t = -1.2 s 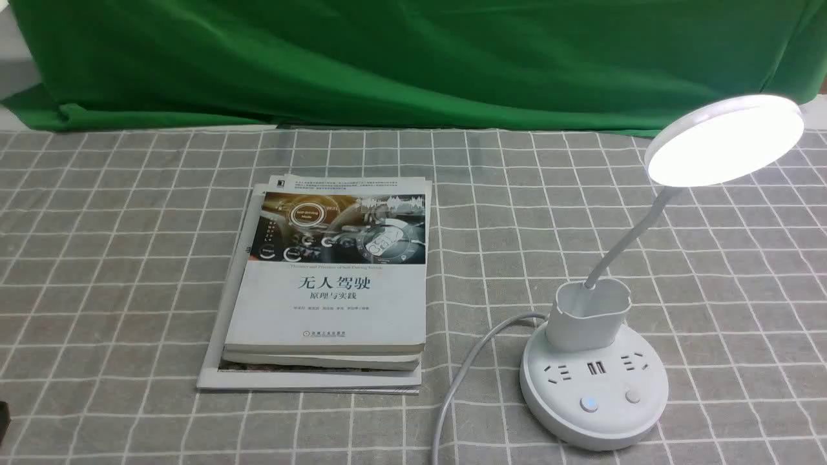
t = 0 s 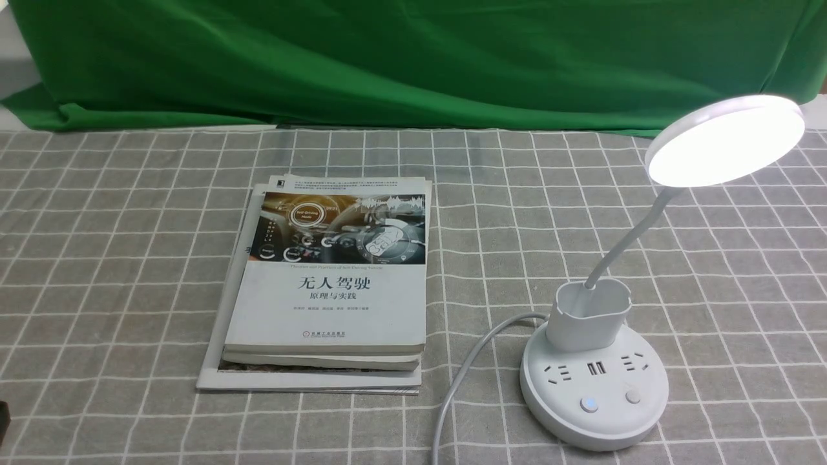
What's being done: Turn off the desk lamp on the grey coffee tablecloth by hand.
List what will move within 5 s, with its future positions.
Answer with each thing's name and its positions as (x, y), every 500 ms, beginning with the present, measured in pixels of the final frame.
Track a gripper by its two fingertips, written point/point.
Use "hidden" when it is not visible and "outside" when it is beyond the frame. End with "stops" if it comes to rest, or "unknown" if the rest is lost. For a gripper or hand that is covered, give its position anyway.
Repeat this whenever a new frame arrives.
robot's right gripper: outside outside (711, 392)/(715, 392) (625, 376)/(629, 375) (625, 364)/(629, 363) (618, 386)/(622, 385) (647, 359)/(651, 358) outside outside outside outside

